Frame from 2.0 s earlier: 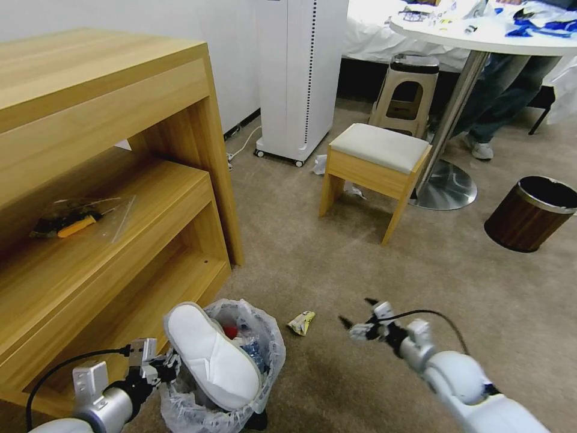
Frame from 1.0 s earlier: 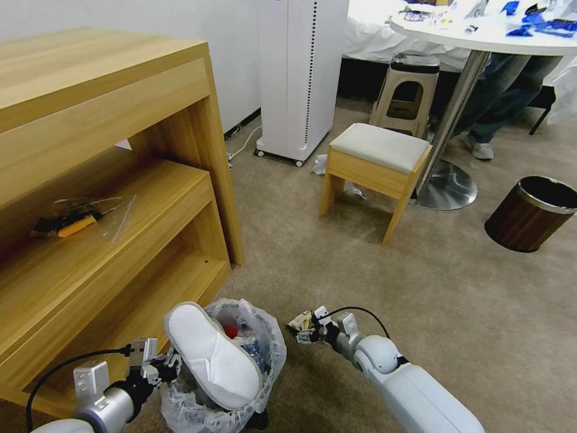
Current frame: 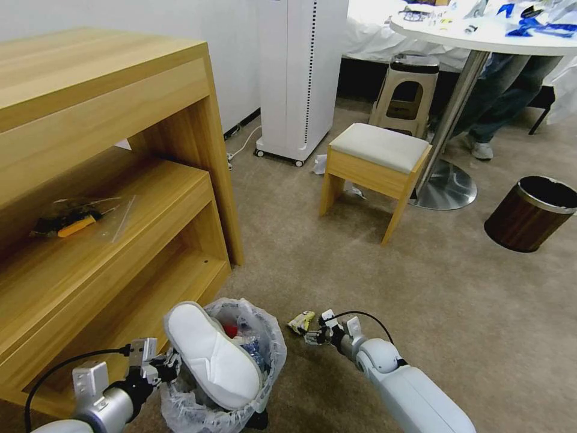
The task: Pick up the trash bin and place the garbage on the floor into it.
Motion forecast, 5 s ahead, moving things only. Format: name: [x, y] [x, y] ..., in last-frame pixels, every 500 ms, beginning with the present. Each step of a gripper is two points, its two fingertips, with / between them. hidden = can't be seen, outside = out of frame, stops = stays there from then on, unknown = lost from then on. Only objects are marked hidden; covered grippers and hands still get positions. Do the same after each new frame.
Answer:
yellow crumpled wrapper: [301, 323] [301, 322] [306, 319] [306, 315] [321, 304] [325, 306] [328, 311] [328, 312] [328, 312] [329, 313] [336, 295]
robot's right gripper: [320, 317]/[299, 329] [316, 318]/[304, 324] [311, 321]/[311, 322] [313, 315]/[313, 315] [324, 308]/[324, 308] [338, 284]/[338, 284] [357, 294]/[346, 299] [343, 304]/[320, 311] [340, 308]/[322, 311] [332, 308]/[327, 309] [333, 303]/[333, 303]

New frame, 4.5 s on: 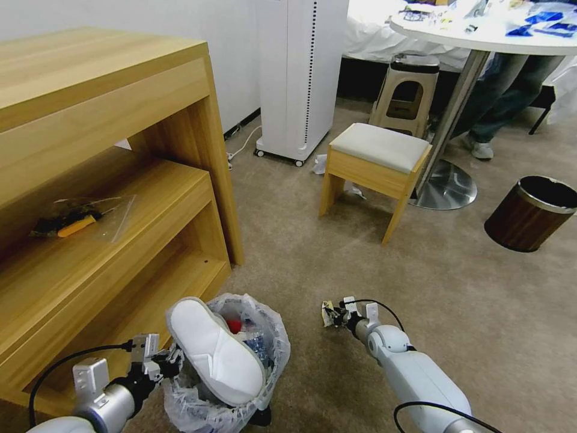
trash bin with white liner: [226, 364] [227, 364] [227, 364] [226, 365] [225, 363] [224, 363] [221, 366] [218, 369] [215, 373] stops
white slipper: [217, 352] [218, 352] [218, 352] [217, 353] [215, 352] [214, 351] [212, 355] [209, 358] [207, 362] stops
yellow crumpled wrapper: [329, 313] [336, 295] [302, 297] [241, 313] [235, 333] [238, 332] [239, 338] [237, 342] [234, 345] stops
robot's left gripper: [192, 340]/[192, 340] [193, 341]/[193, 341] [192, 341]/[192, 341] [192, 343]/[192, 343] [191, 341]/[191, 341] [189, 340]/[189, 340] [187, 344]/[187, 344] [185, 347]/[185, 347] [182, 355]/[182, 355] [180, 358]/[180, 358] [176, 359]/[181, 358]
robot's right gripper: [332, 308]/[327, 309] [333, 303]/[333, 303] [331, 253]/[331, 253] [242, 288]/[242, 288] [234, 328]/[233, 328] [240, 314]/[229, 335] [254, 280]/[231, 320] [345, 234]/[313, 256] [385, 239]/[351, 256] [378, 238]/[344, 256] [374, 239]/[341, 257]

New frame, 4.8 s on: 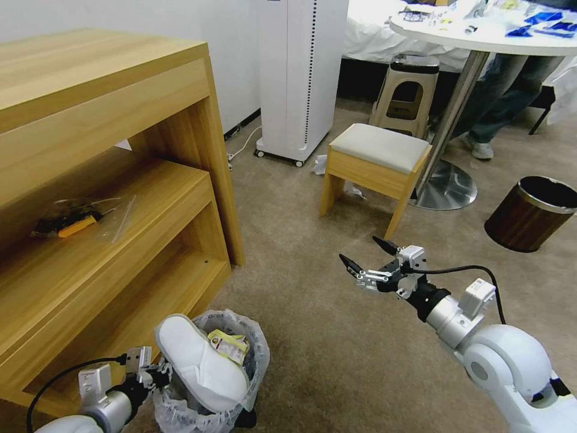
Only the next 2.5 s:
white slipper: [203, 364] [207, 361] [212, 357] stops
robot's left gripper: [178, 358]/[178, 358] [172, 360]/[187, 358] [167, 358]/[199, 355] [169, 345]/[203, 348] [165, 329]/[197, 340] [151, 337]/[185, 350]

